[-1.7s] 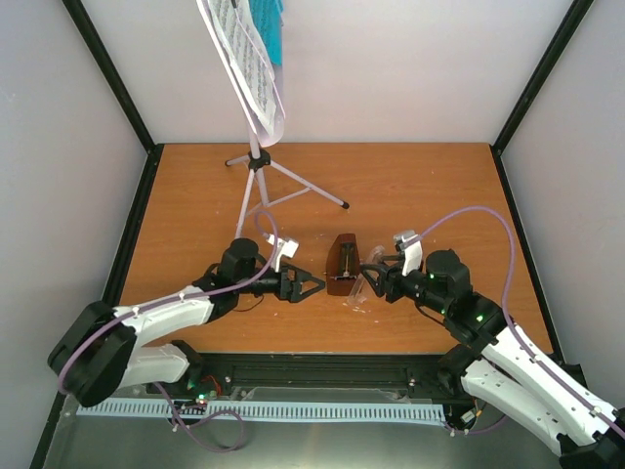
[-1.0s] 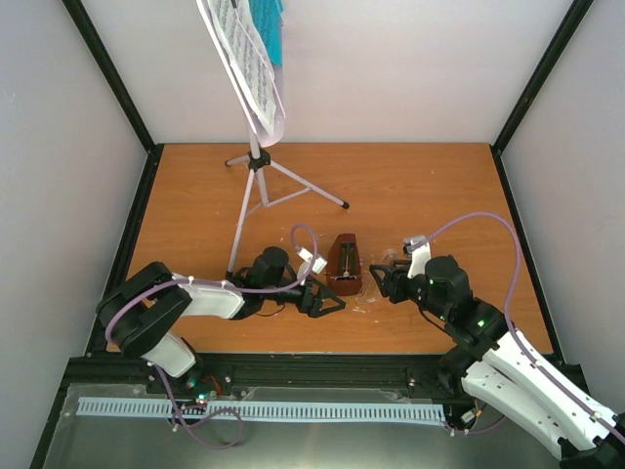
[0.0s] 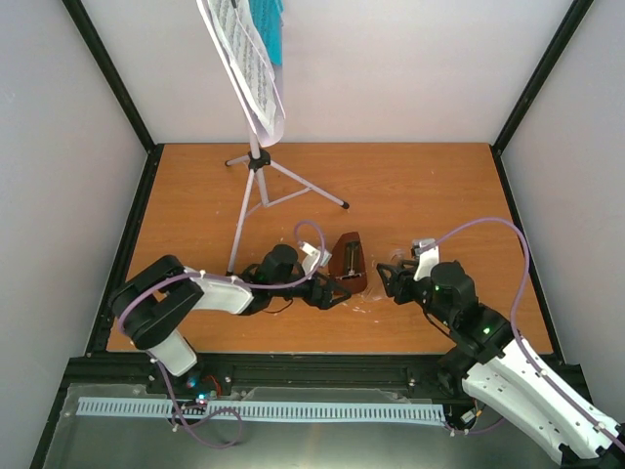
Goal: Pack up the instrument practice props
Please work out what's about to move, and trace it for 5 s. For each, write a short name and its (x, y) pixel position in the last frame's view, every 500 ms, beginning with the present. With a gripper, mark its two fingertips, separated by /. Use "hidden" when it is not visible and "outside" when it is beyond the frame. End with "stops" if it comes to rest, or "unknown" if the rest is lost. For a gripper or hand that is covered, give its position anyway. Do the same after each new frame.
clear plastic metronome cover: (384, 275) (378, 272) (371, 269) (366, 267) (366, 265) (365, 263) (365, 262) (364, 266) (362, 265) stops
robot's left gripper: (335, 285)/(351, 295) (335, 271)/(349, 283) (292, 190)/(310, 204) (279, 196)/(303, 213) (274, 194)/(299, 210) (270, 192)/(296, 208) (273, 197)/(299, 212) stops
robot's right gripper: (379, 265)/(398, 262) (376, 263)/(394, 257) (365, 262)/(383, 251) (360, 265)/(377, 252) (358, 262)/(375, 248) (357, 261)/(374, 247) (359, 259)/(377, 245) (357, 263)/(374, 250) (355, 263)/(371, 250) stops

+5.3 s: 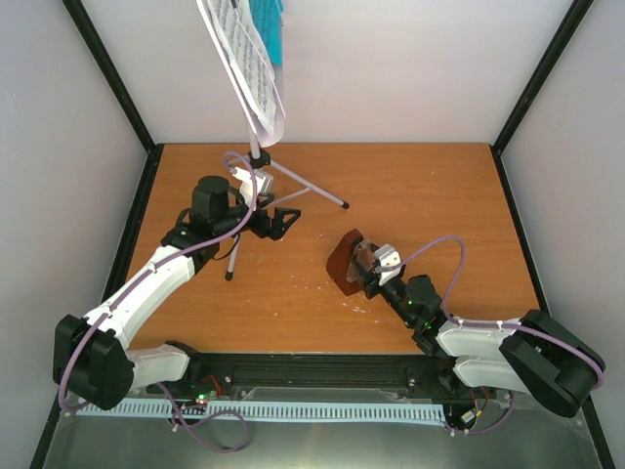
robot's right gripper: (350, 257)/(368, 246) (349, 257)/(367, 246) (347, 257)/(366, 244) (345, 260)/(366, 245) (341, 265)/(369, 245) (345, 259)/(377, 237) (347, 257)/(378, 234) (349, 259)/(374, 241) stops

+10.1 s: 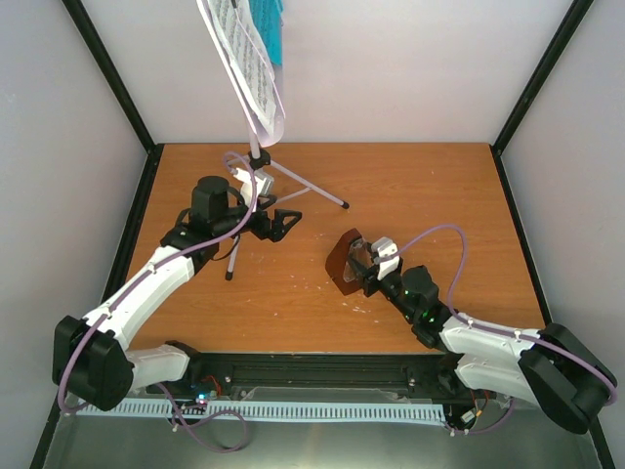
brown wooden metronome: (347, 263) (345, 262) (345, 261) (345, 261) (345, 261) (345, 261) (345, 261) (343, 260) (336, 262) (326, 270) (318, 276)
clear plastic metronome cover: (355, 260) (354, 259) (353, 258) (353, 258) (353, 258) (353, 258) (353, 258) (351, 257) (344, 258) (335, 265) (328, 271)
robot's left gripper: (276, 199)/(300, 215) (274, 198)/(299, 214) (273, 197)/(299, 213) (274, 198)/(299, 213) (275, 199)/(299, 215) (339, 212)/(359, 238) (343, 226)/(361, 248) (347, 231)/(359, 246) (327, 228)/(344, 239) (307, 245)/(331, 254) (309, 222)/(340, 239)
robot's right gripper: (348, 256)/(365, 246) (344, 255)/(361, 244) (343, 254)/(360, 243) (340, 259)/(362, 244) (352, 260)/(385, 241) (383, 238)/(422, 233) (396, 250)/(434, 249) (397, 251)/(435, 251) (394, 254)/(432, 253) (386, 258)/(424, 255) (375, 254)/(410, 250)

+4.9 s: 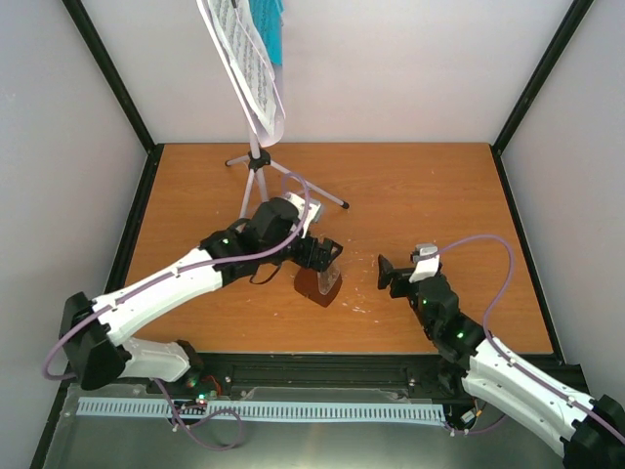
brown wooden metronome: (318, 276) (318, 276) (318, 276) (322, 276) (330, 276) (339, 276) (341, 277) (341, 277) (340, 278) (338, 288) (339, 297)
clear plastic metronome cover: (328, 271) (328, 271) (328, 271) (333, 271) (342, 271) (352, 271) (355, 271) (355, 271) (354, 272) (353, 280) (353, 287)
robot's left gripper: (310, 235)/(341, 250) (269, 224)/(297, 233) (260, 246)/(285, 249) (273, 251)/(295, 253) (281, 255)/(302, 256) (306, 267)/(325, 273) (298, 256)/(320, 265) (327, 220)/(338, 247) (352, 244)/(353, 267) (345, 261)/(349, 282) (341, 273)/(348, 292)
robot's right gripper: (381, 256)/(417, 253) (356, 270)/(386, 264) (346, 300)/(368, 293) (326, 309)/(350, 299) (318, 301)/(344, 292) (332, 289)/(360, 285) (349, 288)/(380, 282) (367, 283)/(398, 284) (369, 288)/(398, 289) stops

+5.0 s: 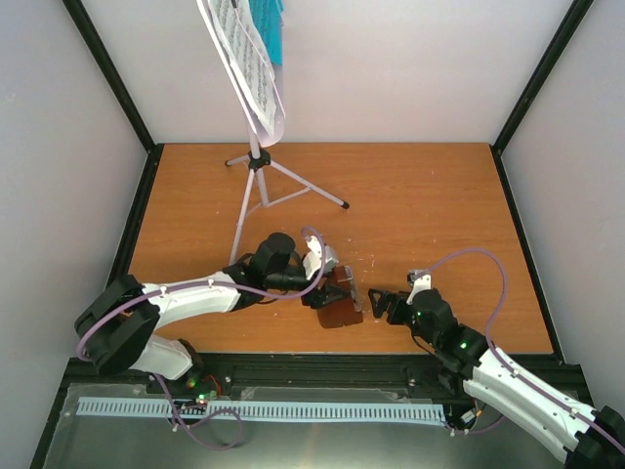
brown wooden metronome: (339, 298) (339, 280) (338, 271) (339, 268) (338, 267) (336, 271) (334, 277) (332, 288) (332, 292) stops
clear plastic metronome cover: (353, 289) (350, 264) (348, 253) (348, 249) (347, 248) (346, 253) (346, 261) (345, 277) (346, 282) (346, 288) (345, 289)
robot's left gripper: (341, 274)/(348, 295) (330, 254)/(345, 264) (328, 243)/(344, 249) (328, 243)/(344, 248) (327, 242)/(344, 247) (327, 240)/(343, 246) (328, 253)/(340, 267) (320, 251)/(335, 282) (246, 211)/(268, 221) (227, 208)/(253, 214) (215, 206)/(245, 213)
robot's right gripper: (370, 291)/(400, 294) (365, 280)/(395, 276) (340, 301)/(371, 290) (330, 297)/(360, 286) (334, 294)/(358, 286) (336, 293)/(350, 288) (334, 290)/(365, 276) (339, 278)/(358, 257) (320, 276)/(329, 253) (331, 290)/(341, 271) (336, 272)/(353, 259)

